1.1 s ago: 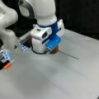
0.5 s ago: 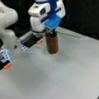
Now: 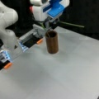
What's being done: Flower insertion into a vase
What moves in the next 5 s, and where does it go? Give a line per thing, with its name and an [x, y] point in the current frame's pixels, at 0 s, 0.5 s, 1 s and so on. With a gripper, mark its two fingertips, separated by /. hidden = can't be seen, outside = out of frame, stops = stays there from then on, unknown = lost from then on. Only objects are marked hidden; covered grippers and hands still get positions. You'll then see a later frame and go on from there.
red tulip with green stem: [59, 21] [63, 16] [58, 14] [53, 9] [43, 7] [33, 7] [31, 8] [33, 9] [37, 11] [39, 14] [39, 17]
gripper: [56, 22]/[57, 22] [60, 17]/[61, 17] [56, 15]/[56, 15] [51, 11]/[51, 10] [41, 9]/[42, 8] [33, 10]/[34, 9] [31, 10]/[32, 10] [33, 10]/[33, 10] [36, 11]/[36, 11] [37, 14]/[37, 14] [37, 16]/[37, 16]

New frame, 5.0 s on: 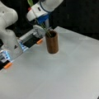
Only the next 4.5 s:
red tulip with green stem: [39, 17] [41, 20] [42, 22] [43, 24] [44, 26] stops
gripper: [37, 16]/[37, 16] [40, 18]/[40, 18] [43, 23]/[43, 22] [44, 25]/[45, 25] [44, 26]/[47, 24] [45, 26]/[53, 21] [54, 30]/[63, 25] [57, 40]/[66, 32] [53, 48]/[63, 40] [52, 50]/[63, 42]

